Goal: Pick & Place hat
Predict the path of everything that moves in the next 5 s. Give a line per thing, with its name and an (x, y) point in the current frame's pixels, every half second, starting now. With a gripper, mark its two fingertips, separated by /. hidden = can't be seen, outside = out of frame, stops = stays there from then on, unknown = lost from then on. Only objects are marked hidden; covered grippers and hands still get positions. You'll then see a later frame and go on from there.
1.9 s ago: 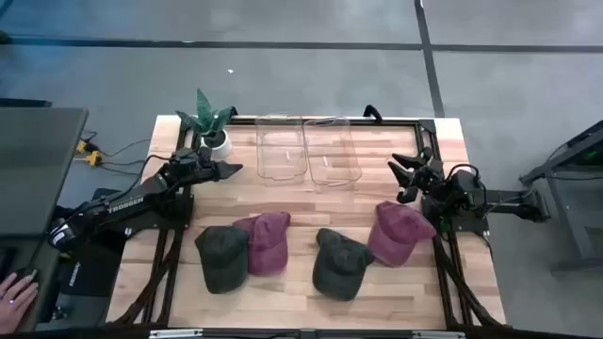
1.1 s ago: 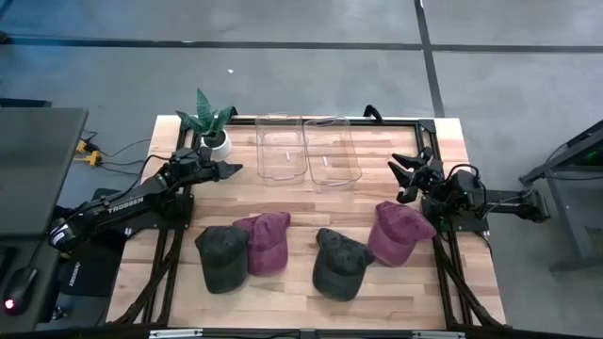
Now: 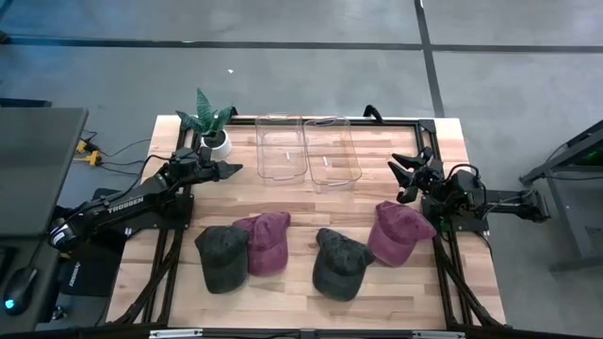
robot's left gripper: (237, 167)/(243, 166) (237, 167)/(243, 166) (237, 167)/(243, 166) (237, 167)/(243, 166) (238, 166)/(243, 165) (243, 166)/(245, 164) (236, 183)/(238, 184) (236, 198)/(236, 199) (229, 205)/(232, 213) (225, 214)/(233, 227) (232, 224)/(244, 236)

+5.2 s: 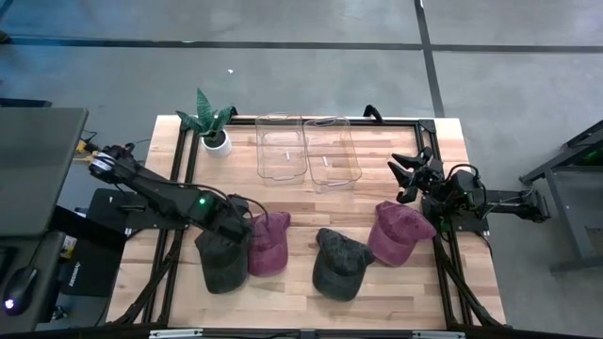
black baseball cap: (222, 258) (222, 258) (222, 258) (222, 258) (222, 258) (222, 260) (232, 250) (247, 235) (277, 203) (318, 177) (344, 153)
robot's left gripper: (229, 222)/(242, 234) (232, 229)/(246, 241) (226, 242)/(241, 254) (225, 241)/(239, 253) (230, 243)/(236, 248) (230, 247)/(230, 247) (229, 237)/(229, 237) (250, 224)/(250, 224) (276, 192)/(276, 192) (318, 164)/(318, 164) (342, 141)/(342, 141)

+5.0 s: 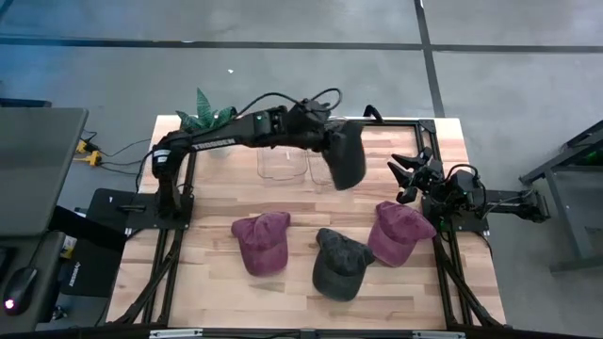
black baseball cap: (344, 153) (336, 144) (332, 147) (328, 151) (329, 156) stops
robot's left gripper: (342, 141)/(342, 141) (333, 129)/(333, 129) (332, 135)/(332, 135) (329, 140)/(329, 140) (328, 143)/(328, 143) (326, 140)/(333, 144) (327, 134)/(336, 139) (340, 140)/(347, 146) (332, 159)/(340, 166) (315, 162)/(322, 169) (284, 178)/(289, 184)

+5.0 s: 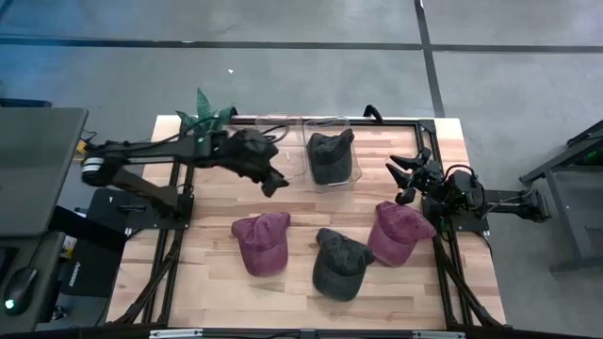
robot's left gripper: (284, 178)/(289, 184) (270, 190)/(270, 196) (259, 185)/(258, 191) (255, 181)/(255, 187) stops
robot's right gripper: (387, 164)/(390, 157) (387, 164)/(390, 157) (387, 164)/(390, 157) (387, 164)/(390, 157) (387, 164)/(390, 157) (387, 164)/(390, 157) (385, 171)/(386, 164) (390, 176)/(391, 168) (383, 211)/(380, 203) (375, 233)/(370, 225) (364, 246)/(359, 234)

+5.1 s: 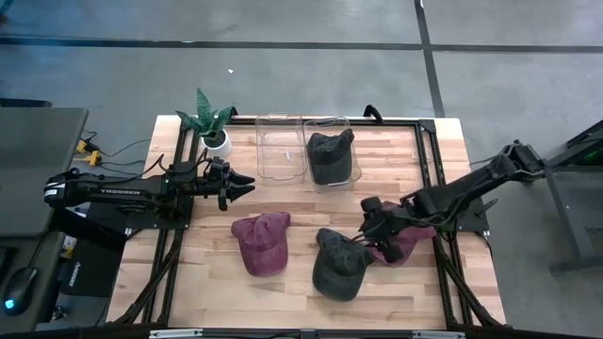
black baseball cap: (341, 264) (341, 264) (341, 264) (341, 264) (341, 264) (341, 264) (340, 262) (338, 259) (337, 256) (338, 250) (338, 244)
robot's right gripper: (365, 248)/(359, 234) (369, 261)/(360, 246) (367, 259)/(359, 243) (361, 262)/(354, 247) (347, 248)/(345, 232) (342, 248)/(340, 233) (341, 249)/(340, 234) (340, 241)/(340, 238) (341, 237)/(342, 235) (346, 229)/(346, 227) (347, 228)/(347, 226)

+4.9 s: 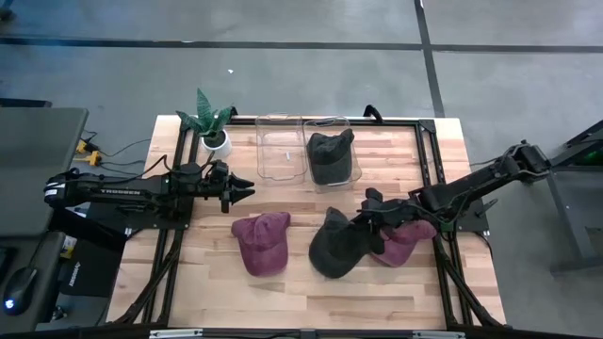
black baseball cap: (338, 244) (338, 241) (337, 234) (336, 220) (337, 201) (343, 186) (345, 176) (342, 165) (338, 155) (331, 151) (330, 154)
robot's right gripper: (348, 228)/(348, 226) (348, 230)/(347, 228) (350, 228)/(350, 226) (353, 222)/(353, 219) (354, 196)/(354, 193) (356, 178)/(357, 176) (367, 162)/(367, 160) (365, 157)/(364, 155) (348, 142)/(347, 139) (334, 139)/(334, 137) (331, 145)/(330, 143)

